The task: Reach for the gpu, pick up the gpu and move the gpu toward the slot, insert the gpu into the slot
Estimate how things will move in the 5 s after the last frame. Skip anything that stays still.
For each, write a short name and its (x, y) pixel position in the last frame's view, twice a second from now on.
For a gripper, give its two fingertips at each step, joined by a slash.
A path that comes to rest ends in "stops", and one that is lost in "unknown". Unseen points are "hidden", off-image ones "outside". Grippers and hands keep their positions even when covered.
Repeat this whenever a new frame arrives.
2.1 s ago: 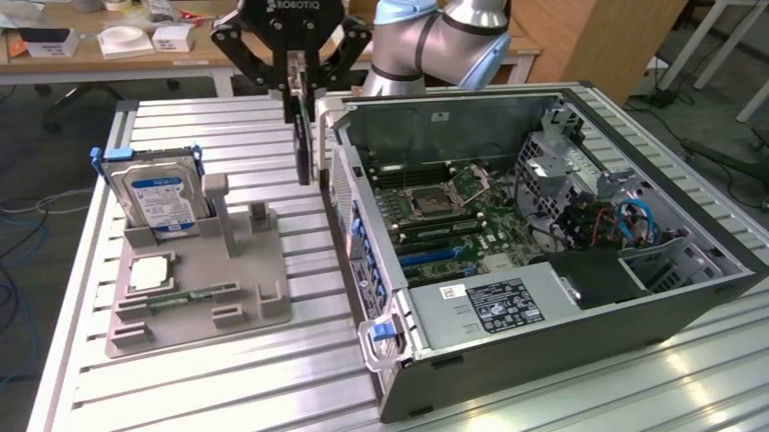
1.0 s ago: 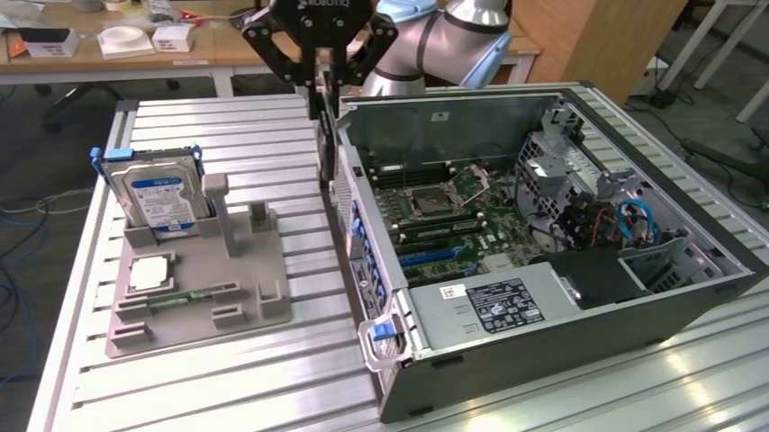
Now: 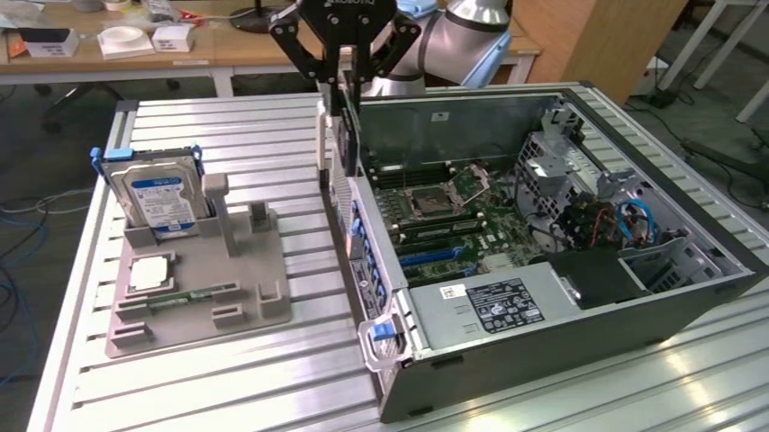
graphics card: (348, 125) (359, 123) (369, 122) (378, 120) (387, 119) (395, 118) (404, 117) (414, 115) (424, 115) (434, 113) (444, 112)
gripper: (349, 115)/(334, 116) (359, 114)/(344, 115) (369, 112)/(354, 113) (378, 111)/(364, 112) (387, 110)/(373, 110) (396, 108)/(382, 109) (406, 107)/(391, 108) (415, 106)/(401, 106) (424, 104)/(410, 105) (434, 103)/(420, 104) (445, 102)/(431, 102)

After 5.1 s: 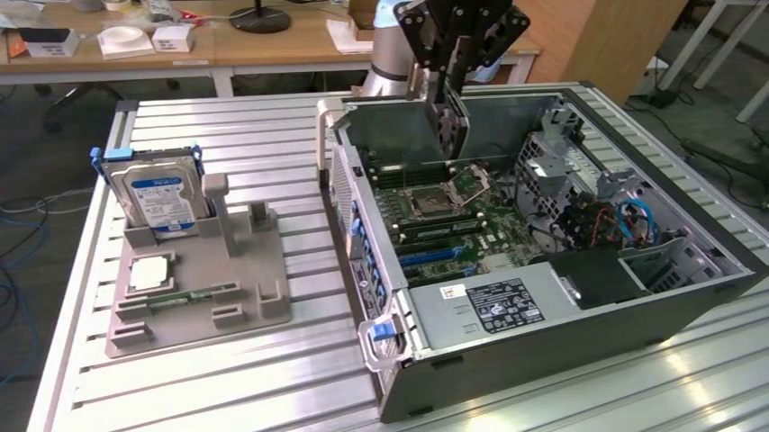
graphics card: (446, 112) (457, 111) (467, 110) (478, 109) (489, 107) (499, 106) (506, 106) stops
gripper: (447, 102)/(433, 102) (457, 101)/(444, 102) (469, 100)/(455, 101) (480, 99)/(467, 100) (492, 99)/(479, 99) (503, 98)/(491, 98) (511, 97)/(498, 98) stops

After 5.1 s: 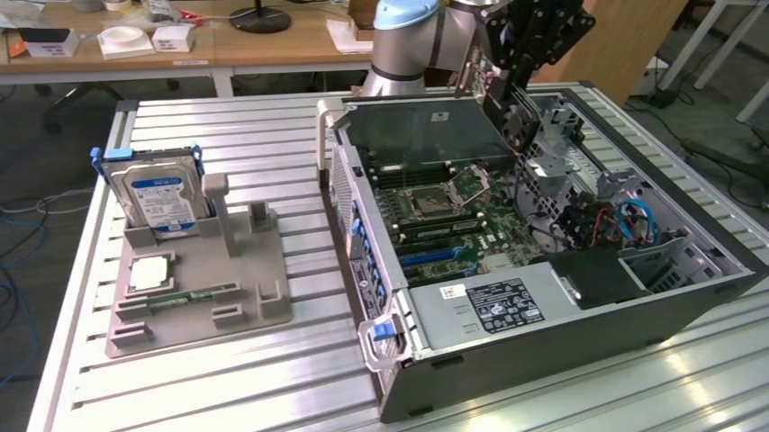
graphics card: (505, 106) (503, 105) (501, 104) (500, 103) (498, 103) (497, 103) (495, 103) (494, 103) stops

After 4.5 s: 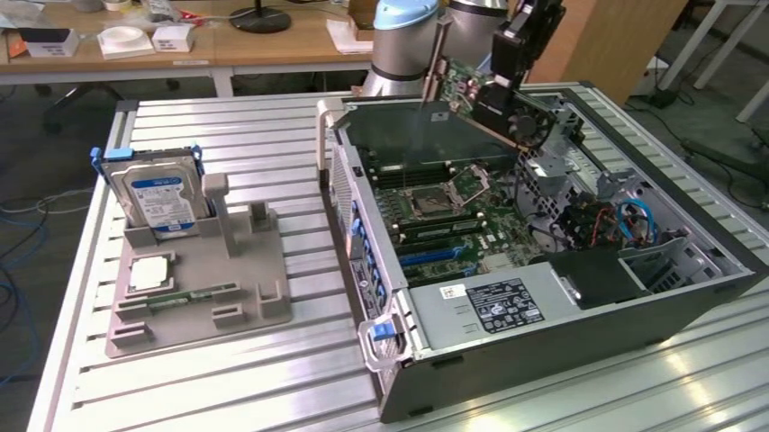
graphics card: (490, 104) (488, 105) (486, 106) (485, 108) (482, 112) (477, 117) (473, 121) (474, 124) (476, 127) (478, 129) (479, 132)
gripper: (502, 100)/(496, 105) (501, 100)/(496, 106) (500, 101)/(496, 107) (498, 104)/(495, 110) (496, 107)/(493, 114) (490, 110)/(488, 118) (487, 114)/(487, 122) (484, 120)/(486, 128) (485, 123)/(487, 131) (488, 124)/(491, 133) (491, 125)/(495, 134)

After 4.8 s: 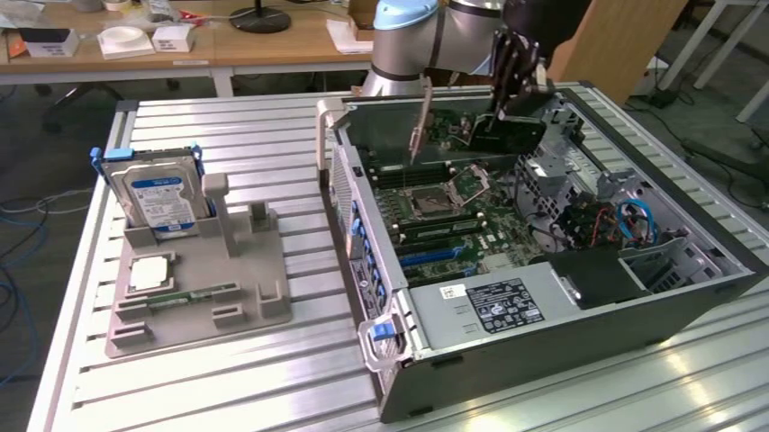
graphics card: (479, 131) (479, 135) (479, 139) (479, 146) (477, 155) (475, 162) (470, 168) (467, 175) (466, 180) (464, 186) (459, 190)
gripper: (490, 125)/(493, 134) (491, 127)/(495, 135) (489, 131)/(493, 139) (487, 137)/(493, 145) (488, 147)/(494, 155) (486, 153)/(491, 161) (481, 159)/(485, 167) (479, 165)/(484, 174) (478, 171)/(482, 179) (476, 176)/(480, 185) (470, 180)/(474, 189)

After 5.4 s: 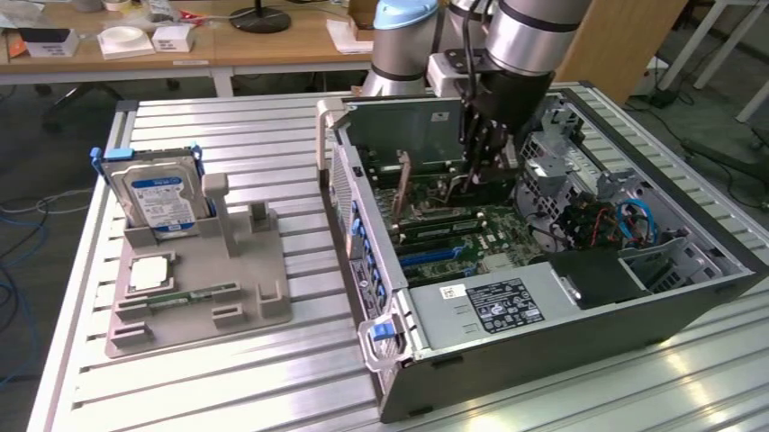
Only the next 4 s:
graphics card: (454, 193) (456, 199) (457, 205) (455, 210) (453, 215) (451, 221) (447, 226) (443, 231) (438, 234)
gripper: (465, 183)/(469, 192) (469, 191)/(473, 200) (469, 195)/(473, 205) (465, 200)/(470, 209) (462, 205)/(467, 214) (461, 210)/(466, 219) (457, 215)/(462, 224) (450, 220)/(455, 229) (448, 224)/(452, 233)

